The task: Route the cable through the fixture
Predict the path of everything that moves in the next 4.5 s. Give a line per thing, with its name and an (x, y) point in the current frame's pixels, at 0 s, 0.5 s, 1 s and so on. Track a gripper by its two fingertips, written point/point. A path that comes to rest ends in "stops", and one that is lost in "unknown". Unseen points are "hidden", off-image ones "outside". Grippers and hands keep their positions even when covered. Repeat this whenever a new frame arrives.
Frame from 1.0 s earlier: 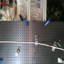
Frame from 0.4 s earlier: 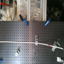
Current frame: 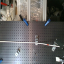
white cable with red band: (32, 43) (30, 42) (28, 42) (28, 42) (28, 42) (26, 42) (25, 43) (25, 43) (25, 42) (26, 42)
robot's right gripper: outside (61, 48)/(61, 48) (57, 46)/(57, 45) (55, 45)/(55, 45) (53, 41)/(53, 40) (49, 40)/(50, 39) (48, 39)/(48, 39) (45, 39)/(46, 39) (50, 41)/(51, 41) (50, 44)/(51, 43)

